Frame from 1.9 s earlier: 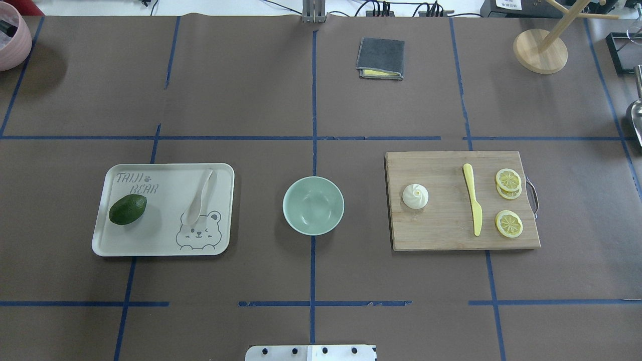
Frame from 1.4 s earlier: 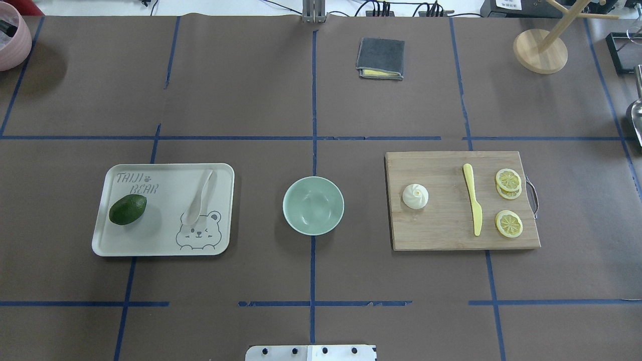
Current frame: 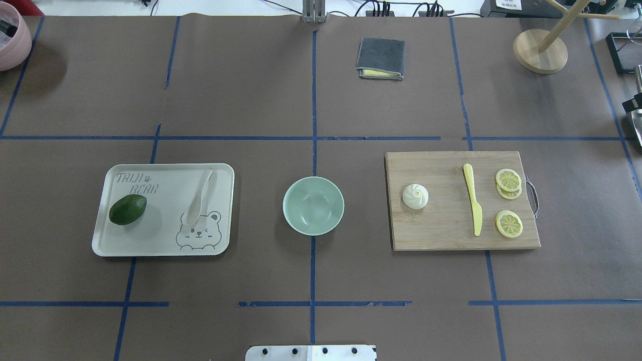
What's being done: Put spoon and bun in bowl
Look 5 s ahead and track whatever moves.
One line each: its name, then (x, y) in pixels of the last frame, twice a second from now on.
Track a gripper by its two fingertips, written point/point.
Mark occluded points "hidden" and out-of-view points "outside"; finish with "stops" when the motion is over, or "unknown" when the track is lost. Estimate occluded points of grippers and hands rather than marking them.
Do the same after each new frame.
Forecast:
white ceramic spoon: (199, 200) (199, 200) (199, 200) (199, 200) (199, 200) (199, 200) (203, 197) (208, 195) (213, 192) (274, 185) (303, 197)
robot's left gripper: outside (67, 93)/(97, 110) (152, 153)/(185, 161) (189, 178)/(217, 182) (190, 182)/(214, 185) (193, 184)/(211, 186) (194, 187)/(211, 189) (201, 186)/(207, 187) (221, 174)/(227, 173) (268, 167)/(274, 164) (291, 185)/(298, 182)

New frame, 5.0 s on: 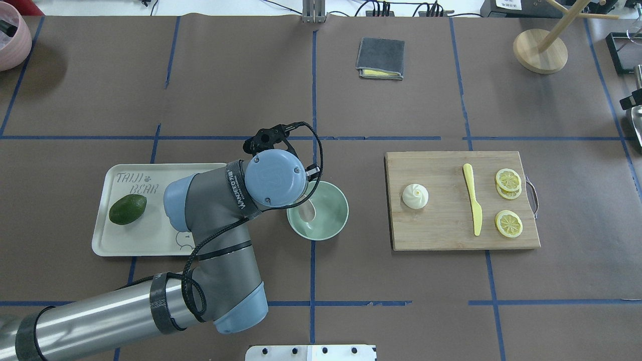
white steamed bun: (415, 197) (415, 197) (415, 197) (415, 197) (415, 197) (415, 197) (415, 197) (415, 197) (413, 196) (400, 192) (371, 197)
robot's left gripper: (291, 185)/(298, 182) (298, 186)/(304, 183) (283, 188)/(313, 179) (213, 137)/(254, 145) (43, 72)/(82, 91) outside outside stops
robot's right gripper: (624, 104)/outside (624, 104)/outside (622, 102)/outside (594, 95)/(628, 86) (516, 96)/(549, 87) (447, 117)/(484, 108) (411, 163)/(450, 153) (402, 198)/(434, 189) (406, 205)/(433, 197) (415, 201)/(420, 199) (374, 193)/(377, 193)

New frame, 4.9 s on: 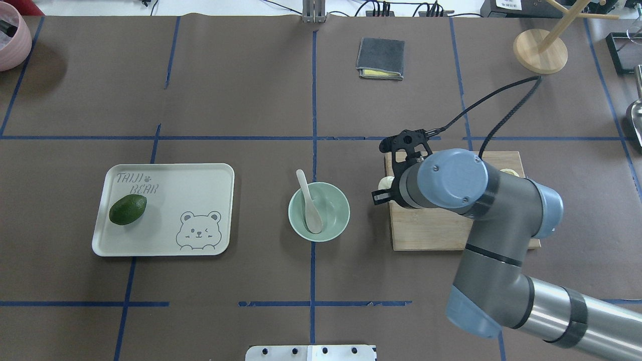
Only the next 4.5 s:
white steamed bun: (390, 189) (319, 218) (312, 221) stops
robot's right gripper: (392, 195)/(395, 194) (324, 202)/(327, 202) (303, 213)/(325, 209) (318, 174)/(360, 164) (440, 93)/(479, 75) (601, 100)/(638, 79) outside outside stops

